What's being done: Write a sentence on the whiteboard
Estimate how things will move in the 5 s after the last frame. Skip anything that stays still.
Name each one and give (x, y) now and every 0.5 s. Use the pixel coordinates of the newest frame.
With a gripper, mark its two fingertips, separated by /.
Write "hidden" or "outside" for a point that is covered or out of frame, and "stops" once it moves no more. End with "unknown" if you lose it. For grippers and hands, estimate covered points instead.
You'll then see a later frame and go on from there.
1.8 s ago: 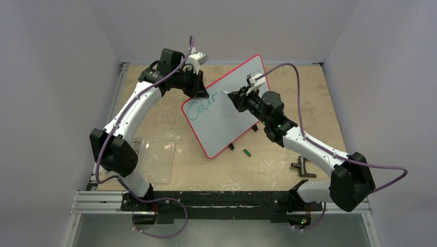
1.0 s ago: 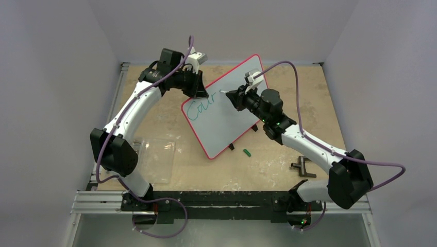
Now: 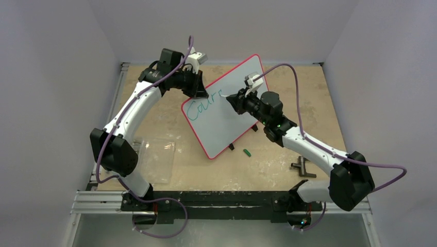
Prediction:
white marker pen: (229, 97) (230, 94) (231, 94) (231, 95) (234, 95) (238, 93) (237, 91) (235, 90) stops
robot's right gripper: (228, 97)/(230, 96) (229, 93)/(231, 92) (229, 92)/(230, 91) (229, 93)/(231, 93) (232, 95)/(234, 95) (237, 91)/(239, 91) (236, 90)/(237, 89) (234, 86)/(235, 85) (231, 87)/(233, 86) (232, 90)/(234, 90) (233, 86)/(235, 85)

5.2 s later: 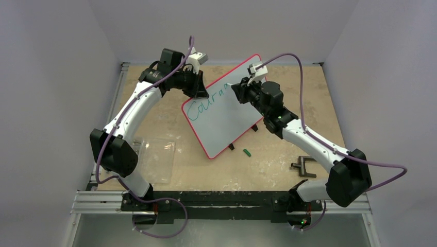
white marker pen: (235, 86) (236, 90) (237, 95) (236, 96) (236, 97) (238, 93) (238, 89) (238, 87) stops
robot's right gripper: (233, 85)/(235, 85) (234, 89)/(235, 89) (235, 95)/(237, 94) (235, 96)/(236, 95) (234, 96)/(236, 95) (238, 91)/(240, 90) (237, 88)/(239, 87) (237, 86)/(238, 85) (237, 82)/(239, 82) (235, 82)/(237, 82) (233, 85)/(235, 84)

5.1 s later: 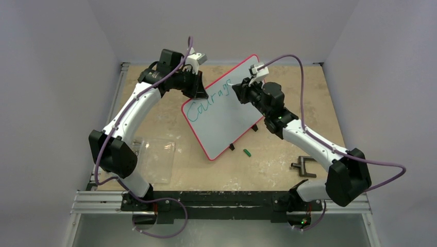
white marker pen: (236, 87) (238, 91) (245, 85) (253, 77) (254, 87) (253, 88) (256, 81) (252, 80) (250, 80) (251, 78) (253, 75)
robot's right gripper: (234, 86)/(235, 85) (236, 91)/(237, 90) (240, 85)/(242, 85) (251, 74)/(253, 73) (252, 88)/(254, 88) (252, 87)/(254, 87) (254, 80)/(255, 79) (251, 79)/(253, 79) (248, 80)/(250, 79) (251, 75)/(252, 75) (254, 74)/(255, 74)

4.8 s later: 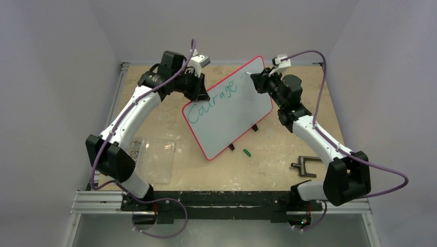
robot's right gripper: (253, 74)/(254, 74) (253, 73)/(255, 72) (250, 74)/(251, 74) (249, 73)/(250, 73) (249, 79)/(251, 78) (250, 83)/(251, 83) (252, 80)/(253, 79) (254, 76)/(256, 76) (257, 75)/(258, 75) (256, 73)/(257, 72) (254, 72)/(255, 72)

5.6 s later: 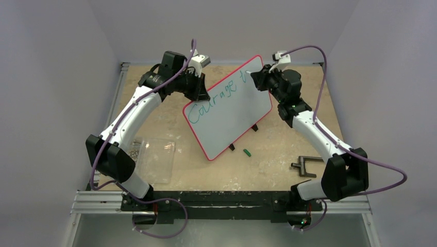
white marker pen: (254, 74) (255, 77) (255, 78) (255, 74) (254, 75) (258, 83) (242, 102) (231, 116) (222, 128) (216, 125) (215, 124)
robot's right gripper: (252, 74)/(254, 73) (253, 79)/(254, 79) (254, 77)/(256, 77) (254, 73)/(256, 72) (252, 74)/(254, 74) (258, 81)/(259, 81) (243, 100)/(244, 99) (231, 121)/(232, 120) (219, 129)/(220, 127) (215, 124)/(216, 123) (212, 124)/(213, 123)

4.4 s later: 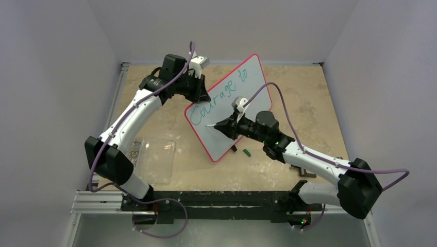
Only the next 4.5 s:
white marker pen: (216, 125) (215, 124) (212, 129) (218, 126) (218, 127) (217, 135) (218, 130) (220, 125) stops
robot's right gripper: (215, 125)/(216, 124) (213, 124)/(214, 122) (211, 128)/(211, 127) (217, 125)/(218, 124) (217, 126)/(218, 125) (215, 134)/(216, 133) (209, 131)/(210, 130) (216, 118)/(217, 117) (218, 122)/(219, 121) (217, 123)/(219, 122)

